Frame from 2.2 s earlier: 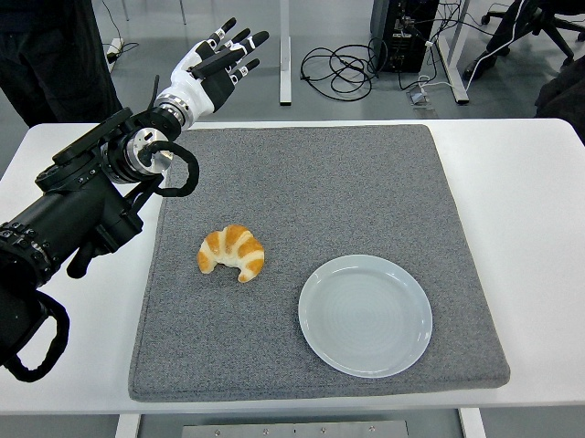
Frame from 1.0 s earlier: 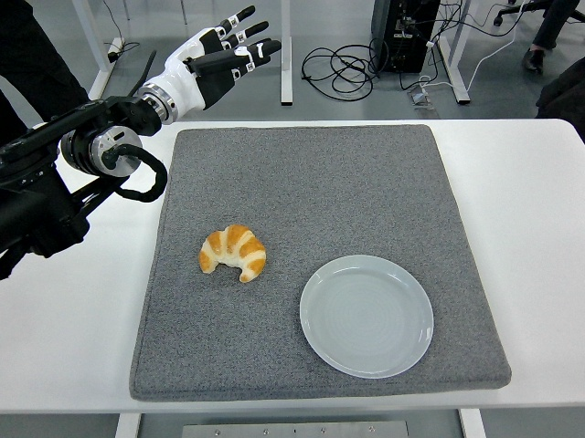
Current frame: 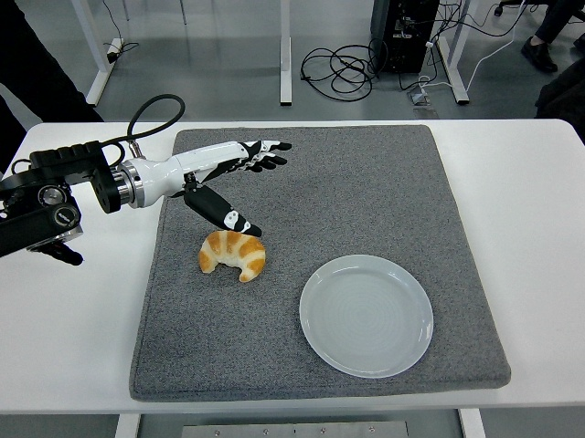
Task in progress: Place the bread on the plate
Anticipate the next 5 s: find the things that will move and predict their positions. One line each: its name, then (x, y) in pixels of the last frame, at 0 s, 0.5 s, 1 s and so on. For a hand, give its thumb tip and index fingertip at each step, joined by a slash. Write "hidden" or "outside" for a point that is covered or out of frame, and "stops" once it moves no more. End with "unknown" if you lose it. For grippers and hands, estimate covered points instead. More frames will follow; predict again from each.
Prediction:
croissant bread: (232, 252) (232, 252) (232, 252) (232, 253) (233, 252) (233, 252) (237, 249) (238, 248) (238, 214) (226, 112) (240, 61)
white and black robot hand: (261, 234)/(291, 146) (234, 268)/(281, 191) (218, 279)/(268, 210) (221, 278)/(270, 209) (226, 276)/(273, 207) (227, 274)/(273, 204) (232, 268)/(276, 200) (239, 269)/(268, 235) (241, 233)/(267, 205) (231, 135)/(259, 100) (245, 86)/(275, 49)

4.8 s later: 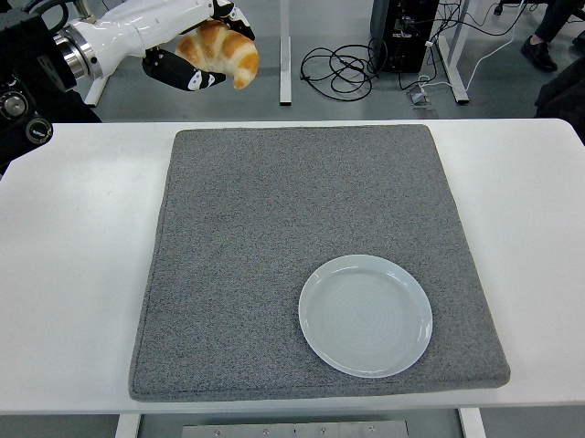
croissant bread: (219, 52) (263, 72) (368, 107) (430, 160) (435, 219) (416, 277) (389, 314) (382, 325) (380, 329) (379, 325) (378, 324)
white and black robot hand: (225, 78)/(254, 38) (268, 96)/(299, 61) (368, 130)/(408, 98) (427, 179)/(470, 153) (428, 232)/(474, 216) (405, 285)/(451, 277) (379, 321)/(422, 317) (372, 331)/(414, 327) (370, 337)/(426, 326) (354, 326)/(439, 300) (364, 270)/(466, 220)

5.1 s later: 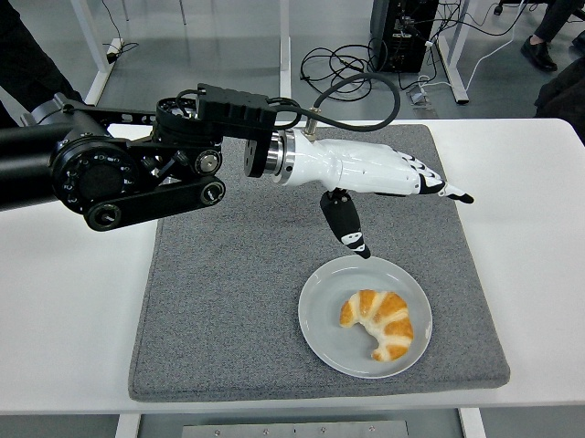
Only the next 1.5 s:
white and black robot hand: (368, 255)/(473, 200) (362, 180)/(423, 106) (305, 73)/(292, 9) (261, 59)/(222, 23)

